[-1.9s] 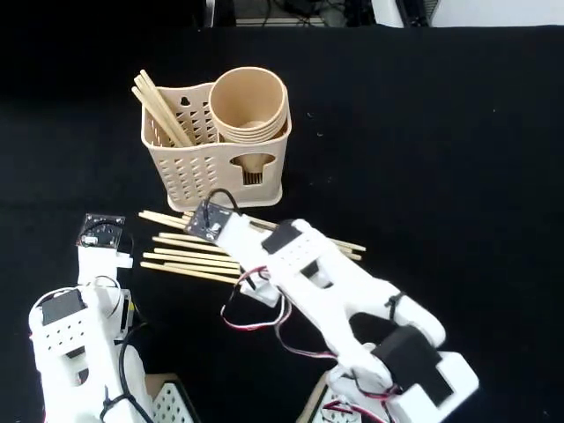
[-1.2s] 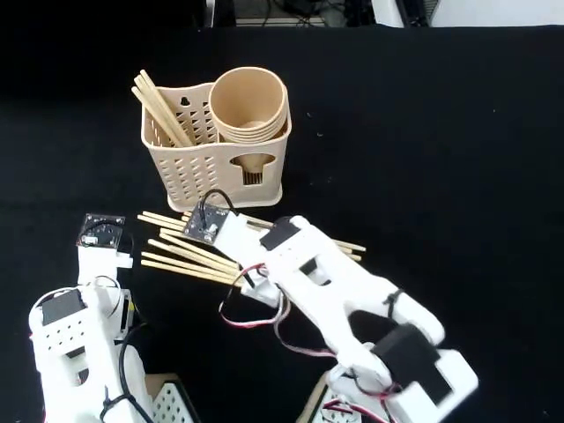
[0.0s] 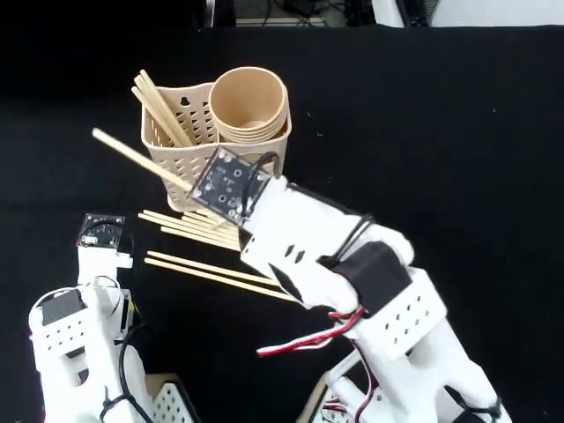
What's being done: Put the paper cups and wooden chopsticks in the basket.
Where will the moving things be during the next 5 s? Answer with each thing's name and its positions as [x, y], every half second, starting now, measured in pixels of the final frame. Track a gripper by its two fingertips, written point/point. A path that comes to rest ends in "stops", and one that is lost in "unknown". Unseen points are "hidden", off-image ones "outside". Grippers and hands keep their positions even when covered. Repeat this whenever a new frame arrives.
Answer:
wooden chopstick 1: [172, 178] [155, 118] [162, 66] [141, 63] [139, 76] [169, 113] [174, 121] stops
wooden chopstick 2: [180, 183] [164, 126] [167, 75] [146, 70] [133, 68] hidden hidden [206, 118] stops
wooden chopstick 3: [173, 180] [159, 123] [278, 287] [253, 313] [239, 328] [239, 328] [239, 328] [239, 328] [234, 328] [231, 329] [239, 317]
right gripper: [226, 214]/[231, 206] [218, 175]/[225, 168] [173, 98]/[186, 88] [150, 92]/[162, 83] [141, 86]/[156, 74] [154, 80]/[176, 62] [191, 177]/[210, 155] [220, 276]/[236, 253] [209, 288]/[224, 263] [200, 300]/[214, 275] [208, 293]/[221, 268]

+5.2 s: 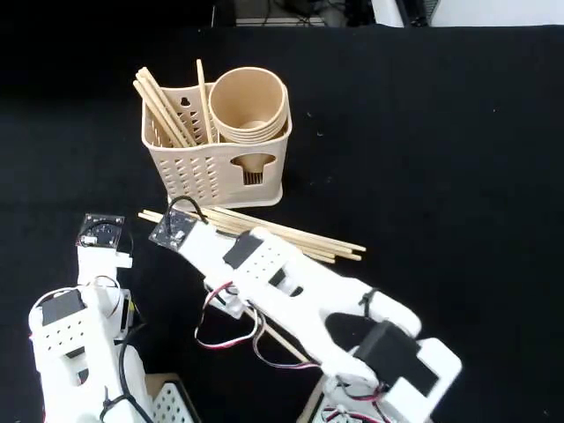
wooden chopstick 2: [206, 118] [206, 118] [206, 118] [206, 118] [206, 118] [206, 118] [206, 118] hidden [175, 110] [182, 119] [182, 119]
wooden chopstick 4: hidden [233, 257] [230, 262] [224, 268] [205, 232] [163, 156] [137, 71] [161, 70] [170, 121] stops
wooden chopstick 5: hidden [234, 263] [232, 268] [228, 275] [208, 240] [166, 167] [132, 77] [157, 73] [167, 124] stops
right gripper: [214, 286]/[227, 259] [213, 278]/[227, 252] [216, 274]/[228, 255] [217, 274]/[225, 262] [210, 247]/[217, 236] [191, 189]/[201, 177] [125, 79]/[141, 63] [147, 63]/[166, 51] [169, 108]/[190, 90] [189, 211]/[210, 191] [225, 304]/[239, 279]

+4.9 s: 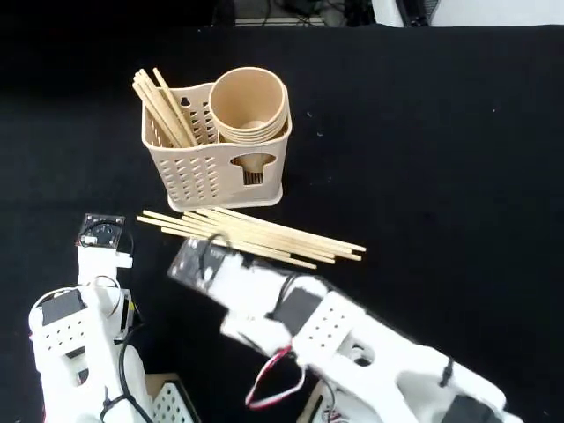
wooden chopstick 6: [218, 232] [218, 232] [218, 232] [218, 232] [218, 232] [213, 242] [209, 250] stops
wooden chopstick 7: [213, 237] [213, 237] [213, 237] [213, 237] [213, 237] [211, 245] [205, 254] [210, 275] [207, 292] [207, 294] [194, 289]
wooden chopstick 8: [237, 249] [237, 249] [237, 249] [237, 249] [237, 249] [235, 255] [232, 260] [232, 274] [229, 283] [228, 286] [218, 291]
wooden chopstick 9: [258, 239] [258, 239] [258, 239] [258, 239] [258, 239] [253, 249] [254, 256] [254, 260] hidden hidden hidden
wooden chopstick 10: [259, 234] [259, 234] [259, 234] [259, 234] [259, 234] hidden hidden [259, 254] stops
right gripper: [225, 301]/[240, 277] [224, 314]/[236, 289] [239, 287]/[253, 263] [247, 269]/[262, 245] [245, 267]/[260, 241] [243, 270]/[253, 249] [242, 271]/[251, 253] [241, 278]/[249, 262] [228, 290]/[236, 273] [220, 302]/[228, 282] [215, 297]/[220, 286]

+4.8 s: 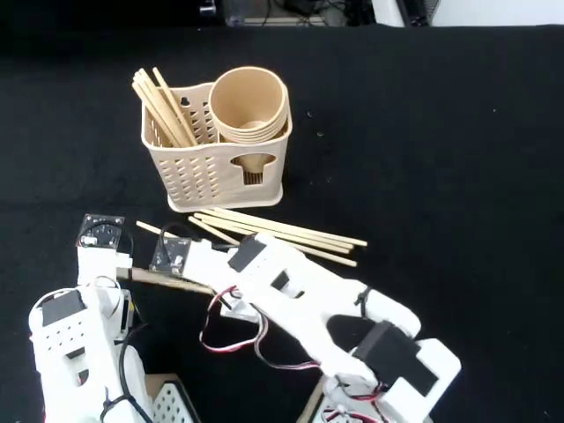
wooden chopstick 7: [194, 287] [193, 292] [179, 249] [155, 199] [136, 156] [115, 90] [119, 70] [121, 69] [114, 61] [164, 138] [165, 142]
wooden chopstick 8: [218, 290] [218, 291] [226, 261] [216, 227] [204, 193] [181, 142] [155, 100] [147, 92] [149, 96] [175, 123] [175, 123]
wooden chopstick 9: hidden hidden [226, 248] [222, 226] [206, 191] [172, 127] [147, 87] [141, 81] [141, 77] [140, 83] [142, 78]
right gripper: [216, 296]/[221, 286] [214, 298]/[219, 288] [216, 266]/[222, 256] [210, 231]/[217, 221] [200, 202]/[207, 190] [178, 156]/[192, 146] [141, 103]/[158, 93] [129, 87]/[146, 77] [145, 107]/[161, 95] [151, 117]/[171, 100] [157, 104]/[169, 93]

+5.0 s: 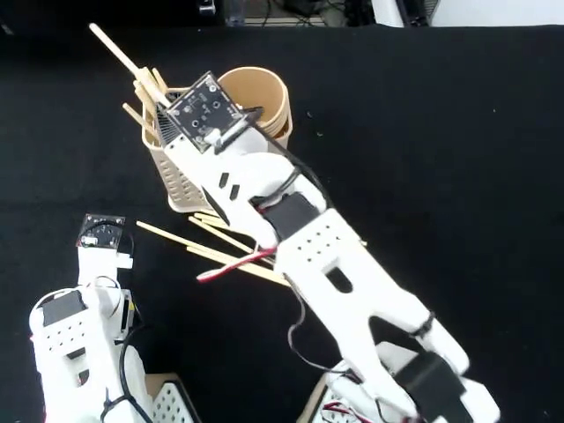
wooden chopstick 9: [142, 78] [142, 60] [144, 58] [144, 56] [141, 55] [145, 60] [159, 86] [172, 113] [175, 118] stops
right gripper: [157, 104]/[169, 93] [140, 70]/[151, 62] [134, 53]/[144, 46] [128, 43]/[139, 36] [130, 50]/[141, 44] [143, 70]/[153, 62] [189, 159]/[201, 146] [236, 248]/[249, 229] [247, 267]/[261, 243] [243, 267]/[258, 242] [235, 267]/[249, 243]

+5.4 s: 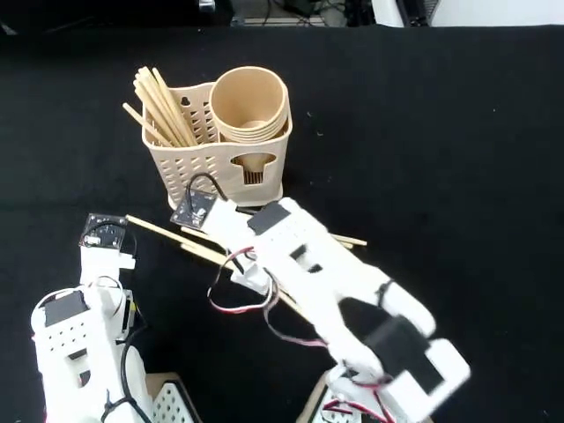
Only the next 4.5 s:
wooden chopstick 3: [256, 277] [256, 280] [261, 289] [275, 299] [276, 300] [276, 298] [277, 301] stops
wooden chopstick 6: [198, 248] [197, 248] [202, 257] [217, 269] [219, 270] [218, 270] [216, 268] [215, 267] [212, 272] [188, 251]
wooden chopstick 10: [256, 256] [256, 256] [256, 256] [256, 256] hidden hidden hidden hidden hidden [273, 284]
left gripper: [105, 295]/[115, 295] [105, 295]/[115, 295] [105, 295]/[115, 295] [99, 295]/[110, 295] [91, 298]/[102, 298] stops
right gripper: [228, 267]/[242, 243] [233, 270]/[244, 251] [240, 277]/[249, 262] [242, 277]/[253, 259] [213, 273]/[225, 253] [205, 269]/[212, 257] [201, 258]/[207, 248] [216, 275]/[227, 259] [218, 280]/[224, 269] [204, 262]/[209, 254]

